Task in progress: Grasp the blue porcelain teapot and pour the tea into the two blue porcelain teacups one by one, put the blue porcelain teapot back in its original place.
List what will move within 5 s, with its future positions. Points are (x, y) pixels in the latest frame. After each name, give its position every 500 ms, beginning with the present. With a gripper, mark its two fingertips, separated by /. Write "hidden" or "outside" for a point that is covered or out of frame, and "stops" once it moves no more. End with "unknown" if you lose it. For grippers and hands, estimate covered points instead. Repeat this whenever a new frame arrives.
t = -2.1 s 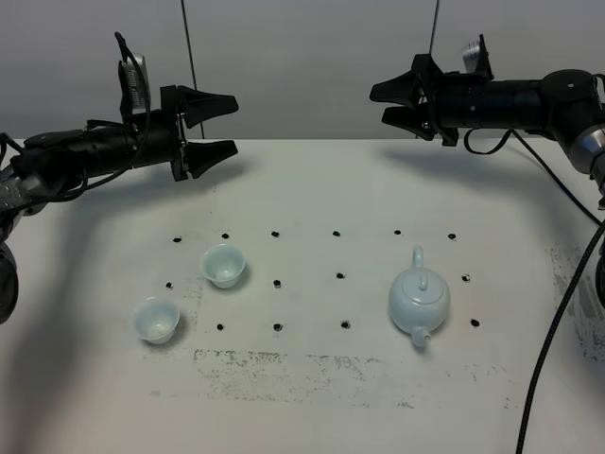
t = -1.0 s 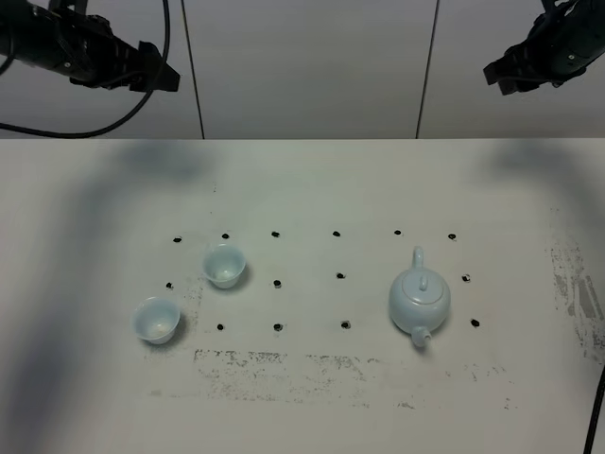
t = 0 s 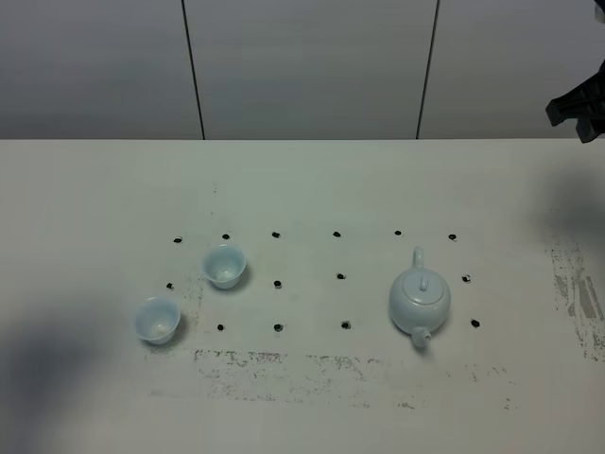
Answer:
pale blue porcelain teapot: (419, 299) (419, 299) (419, 299) (419, 299) (419, 299) (419, 299) (419, 299) (419, 299) (420, 299) (427, 297) (431, 298)
right gripper: (584, 139)/(592, 107) (564, 147)/(571, 114) (543, 156)/(551, 121) (535, 159)/(543, 124) (523, 157)/(529, 122) (466, 166)/(461, 130) (421, 197)/(404, 162) (409, 235)/(391, 205) (421, 250)/(400, 221) (454, 256)/(432, 227) (475, 258)/(455, 226)

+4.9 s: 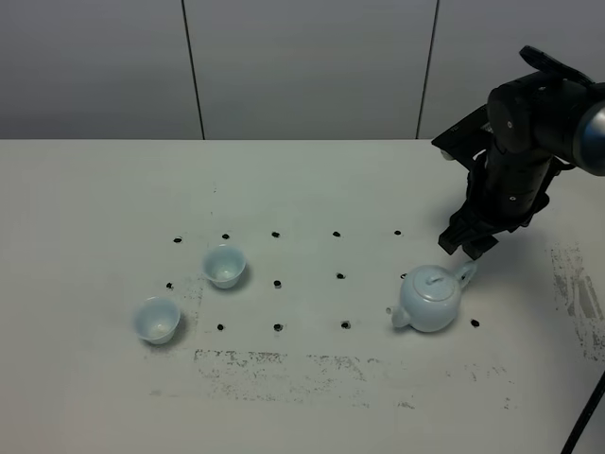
pale blue porcelain teapot: (431, 298) (431, 298) (433, 299) (437, 303) (440, 309) (440, 314) (440, 314) (440, 314) (440, 314) (440, 312) (438, 300)
right gripper: (475, 257)/(455, 225) (475, 260)/(456, 228) (482, 272)/(464, 240) (499, 298)/(483, 265) (493, 315)/(479, 275) (478, 330)/(465, 287) (473, 337)/(456, 297) (476, 345)/(456, 306) (464, 358)/(454, 321) (465, 349)/(459, 333) (460, 332)/(457, 324)

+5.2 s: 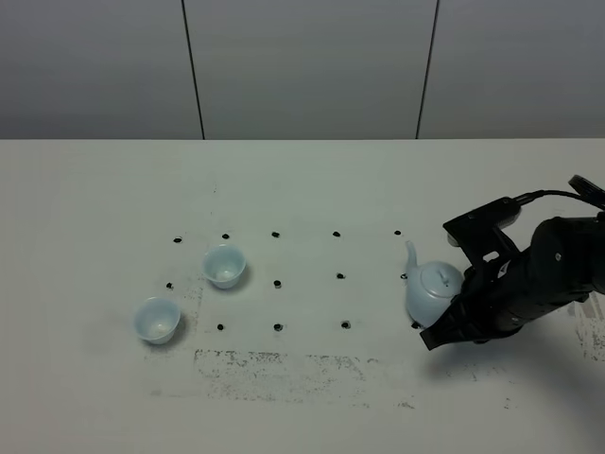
pale blue porcelain teapot: (437, 295) (426, 254) (320, 241) (207, 239) (201, 251) (195, 262) (192, 267) (193, 264) (194, 262) (195, 259) (198, 258)
right gripper: (458, 325)/(456, 320) (450, 285)/(448, 279) (354, 263)/(353, 257) (253, 252)/(253, 245) (247, 260)/(246, 254) (241, 269)/(240, 262) (237, 268)/(235, 262) (236, 258)/(233, 252) (235, 253)/(232, 247) (235, 249)/(232, 243) (237, 246)/(233, 241)

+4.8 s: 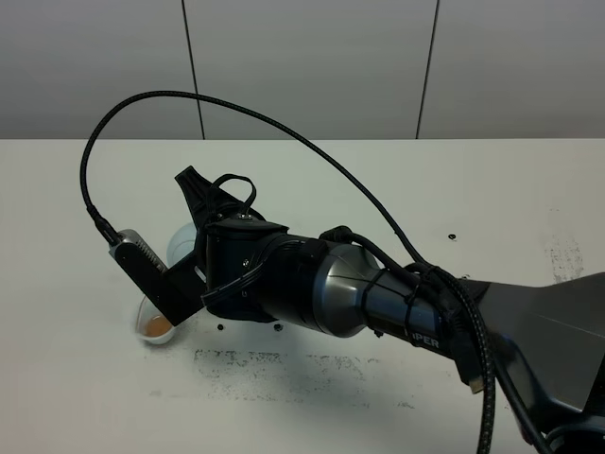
pale blue porcelain teapot: (196, 258) (200, 258) (203, 259) (206, 258) (206, 257) (208, 262) (208, 266) (209, 271) (216, 282) (223, 293) (235, 283)
right gripper: (235, 247)/(232, 241) (239, 246)/(235, 240) (241, 246)/(238, 240) (243, 243)/(239, 237) (243, 242)/(239, 236) (248, 253)/(245, 248) (250, 273)/(248, 267) (250, 294)/(251, 286) (255, 304)/(256, 297) (259, 315)/(260, 308) (271, 301)/(272, 295)

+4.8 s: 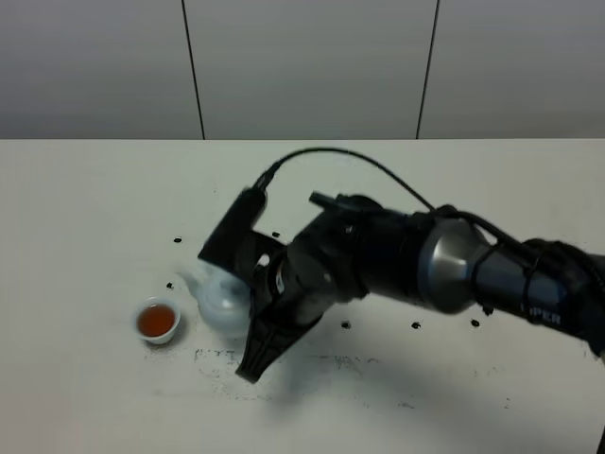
pale blue porcelain teapot: (227, 299) (245, 266) (262, 234) (272, 218) (272, 222) (268, 217) (268, 213) (268, 212) (267, 211) (258, 206) (250, 200)
right gripper: (262, 321)/(263, 314) (281, 280)/(281, 274) (301, 239)/(300, 233) (311, 215)/(309, 210) (308, 211)/(306, 206) (303, 203)/(299, 199) (302, 198)/(299, 193) (302, 197)/(298, 192) (301, 196)/(297, 191) (296, 198)/(294, 193) (292, 200)/(290, 194)

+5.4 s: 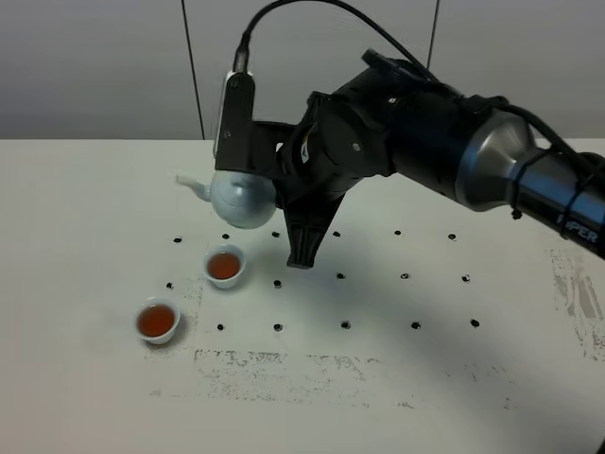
pale blue porcelain teapot: (242, 195) (258, 222) (274, 250) (284, 253) (311, 244) (371, 266) (405, 291) (423, 297) stops
right gripper: (287, 202)/(287, 196) (295, 238)/(294, 232) (302, 274)/(301, 268) (309, 281)/(307, 275) (335, 272)/(333, 266) (392, 296)/(390, 290) (425, 322)/(423, 316) (443, 328)/(441, 322) (444, 338)/(436, 322) (448, 348)/(429, 311) (446, 329)/(427, 288)

